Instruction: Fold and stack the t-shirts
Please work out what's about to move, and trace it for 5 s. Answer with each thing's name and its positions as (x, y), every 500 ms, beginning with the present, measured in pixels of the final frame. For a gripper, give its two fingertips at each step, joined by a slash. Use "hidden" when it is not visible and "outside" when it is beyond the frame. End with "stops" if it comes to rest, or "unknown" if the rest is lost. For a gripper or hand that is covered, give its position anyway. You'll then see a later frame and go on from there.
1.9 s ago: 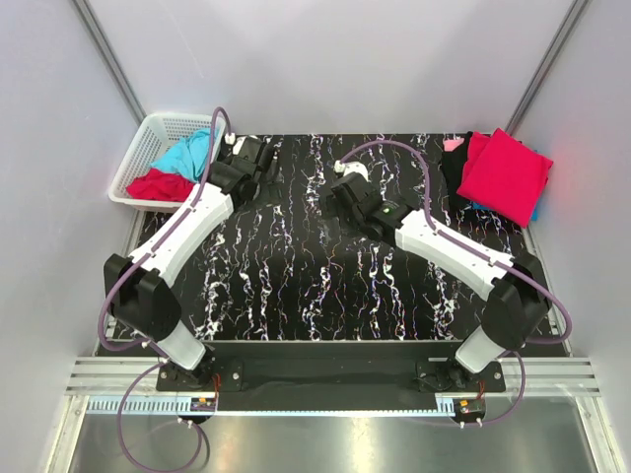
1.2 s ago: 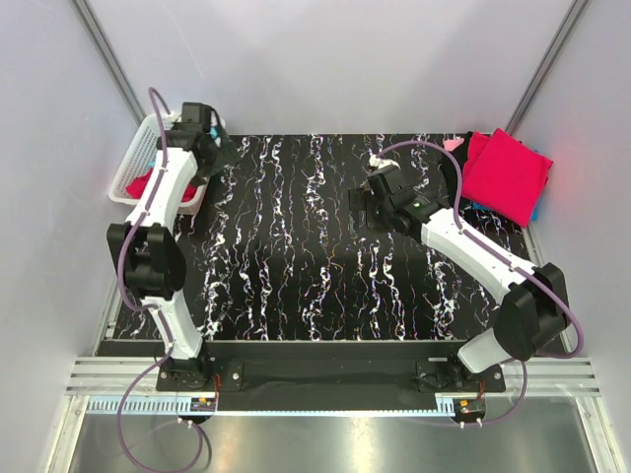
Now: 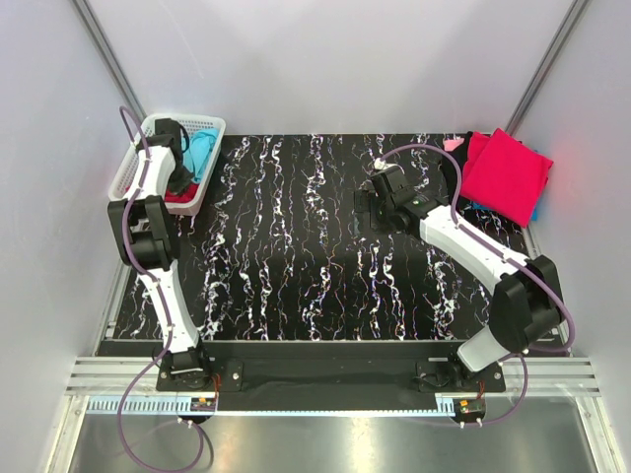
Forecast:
red t-shirt: (164, 186) (168, 183) (265, 189) (338, 216) (350, 258) (350, 267) stops
robot's left gripper: (181, 196)/(181, 196) (179, 165)/(179, 165) (278, 122)/(278, 122) (308, 141)/(309, 141) (241, 210)/(278, 207) (252, 256)/(287, 253) (268, 281)/(302, 281) stops
robot's right gripper: (358, 229)/(389, 228) (358, 231)/(389, 230) (368, 226)/(399, 229) (385, 224)/(417, 232) (387, 233)/(419, 241) (392, 269)/(420, 276) (394, 274)/(417, 281) (399, 283)/(419, 289) (403, 281)/(413, 284) (404, 276)/(412, 278) (407, 270)/(407, 270)

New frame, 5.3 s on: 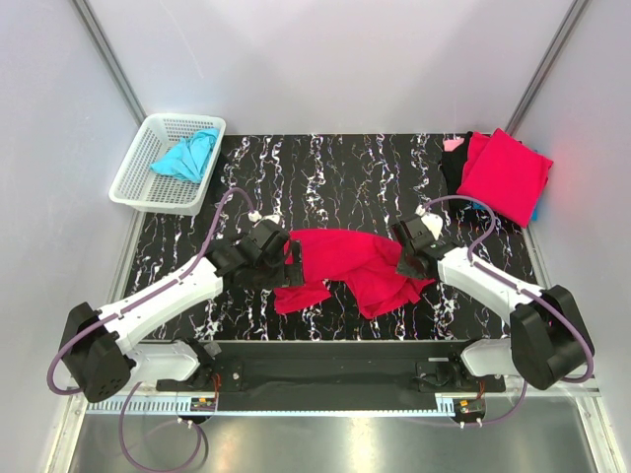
red t-shirt: (349, 267) (349, 267) (356, 270) (391, 283) (414, 294) (411, 292) (396, 289) (376, 286) (392, 276) (419, 249) (404, 259)
robot's left gripper: (269, 283)/(303, 281) (269, 283)/(302, 280) (265, 285)/(299, 282) (280, 308)/(314, 308) (367, 304)/(401, 310) (350, 311)/(373, 313) (307, 293)/(319, 293) (254, 275)/(265, 273) (256, 248)/(269, 246) (315, 262)/(326, 261) (353, 285)/(365, 281)
robot's right gripper: (404, 270)/(409, 272) (404, 276)/(404, 276) (408, 272)/(408, 272) (434, 248)/(434, 248) (442, 243)/(442, 243) (450, 251)/(450, 251) (450, 253)/(450, 253) (449, 254)/(449, 254) (462, 243)/(462, 243) (455, 150)/(455, 150) (455, 162)/(455, 162)

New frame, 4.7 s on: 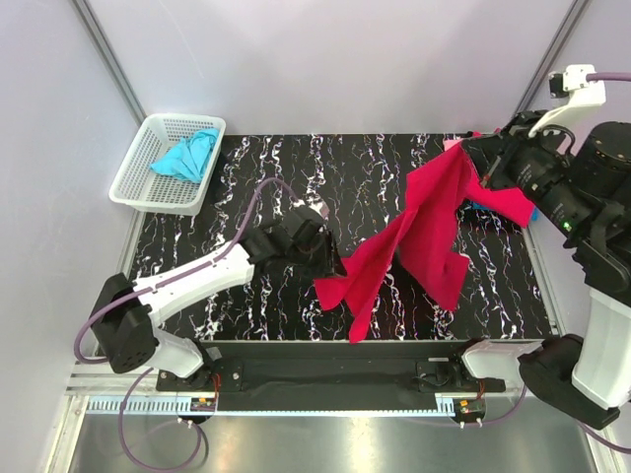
red t-shirt: (409, 236) (400, 278) (393, 283) (392, 283) (391, 283) (366, 270) (360, 257) (358, 248) (369, 248) (348, 230) (373, 213)
robot's left gripper: (336, 274)/(346, 273) (351, 307)/(363, 303) (332, 331)/(342, 327) (350, 334)/(358, 331) (343, 332)/(343, 332) (284, 241)/(284, 241) (218, 211)/(218, 211) (163, 193)/(163, 193) (224, 158)/(224, 158) (204, 151)/(204, 151) (160, 187)/(160, 187)
robot's right gripper: (466, 139)/(466, 139) (436, 207)/(436, 207) (435, 240)/(435, 240) (435, 240)/(435, 240) (437, 241)/(437, 241) (470, 211)/(470, 211) (514, 180)/(514, 180) (553, 166)/(553, 166) (491, 146)/(491, 146) (476, 135)/(476, 135) (554, 161)/(554, 161)

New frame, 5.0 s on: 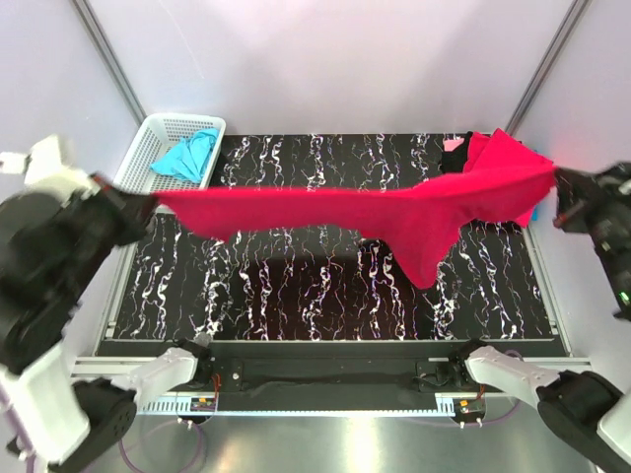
red t-shirt: (375, 212) (345, 268) (353, 225) (383, 236) (340, 264) (335, 236) (345, 200) stops
robot's left gripper: (155, 192)/(155, 192) (175, 191)/(175, 191) (181, 173)/(181, 173) (147, 206)/(147, 206) (206, 185)/(206, 185) (225, 164)/(233, 159) (226, 175)/(254, 163) (257, 205)/(286, 197) (266, 220)/(296, 211) (263, 223)/(293, 213) (260, 217)/(290, 207)
robot's right gripper: (560, 164)/(560, 164) (525, 160)/(525, 160) (511, 143)/(511, 143) (567, 181)/(567, 181) (446, 155)/(446, 155) (426, 133)/(426, 133) (405, 150)/(430, 153) (387, 241)/(400, 244) (384, 263)/(396, 268) (376, 272)/(384, 276) (377, 270)/(384, 275)

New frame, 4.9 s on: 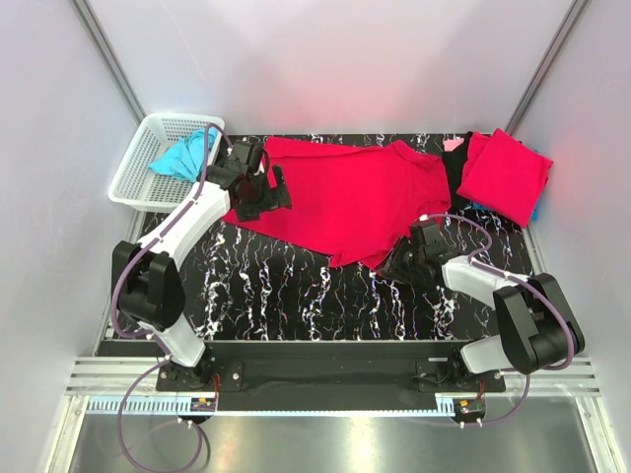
red t-shirt: (345, 200) (345, 200) (345, 200) (350, 210) stops
robot's left gripper: (260, 217)/(290, 207) (259, 219)/(289, 209) (254, 218)/(285, 208) (246, 225)/(278, 215) (245, 228)/(277, 218) (246, 243)/(279, 234) (245, 246)/(277, 238) stops
robot's right gripper: (377, 269)/(382, 274) (377, 269)/(386, 275) (383, 267)/(383, 267) (402, 258)/(412, 263) (401, 291)/(413, 297) (391, 315)/(400, 319) (381, 304)/(391, 306) (372, 302)/(383, 303) (372, 308)/(382, 309) (376, 308)/(386, 309) (374, 301)/(379, 301)

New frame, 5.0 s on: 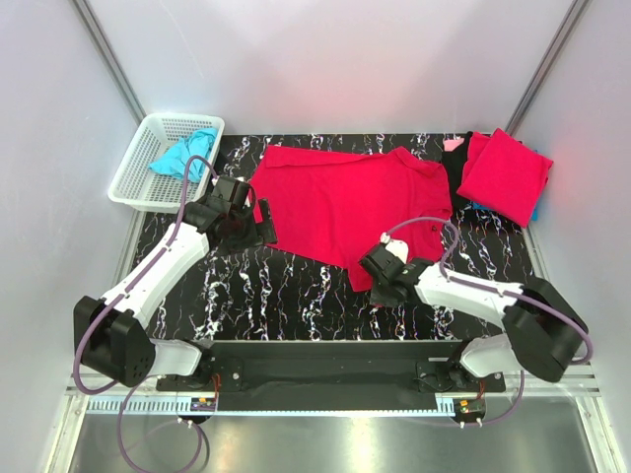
red t-shirt: (352, 213) (352, 213) (352, 213) (352, 213) (352, 213) (352, 213) (352, 213) (350, 219) (350, 221) (349, 221) (347, 226)
robot's left gripper: (242, 249)/(275, 241) (242, 250)/(275, 241) (242, 249)/(274, 241) (241, 249)/(274, 241) (239, 250)/(272, 241) (239, 249)/(272, 241) (230, 250)/(261, 236) (232, 262)/(258, 244) (226, 273)/(247, 259) (227, 257)/(237, 250) (229, 260)/(235, 255)
robot's right gripper: (375, 300)/(379, 301) (381, 291)/(381, 291) (396, 295)/(396, 295) (394, 297)/(394, 297) (393, 305)/(396, 306) (394, 306)/(394, 306) (395, 289)/(395, 289) (413, 289)/(413, 289) (413, 289)/(413, 289) (417, 292)/(417, 292) (419, 295)/(419, 295)

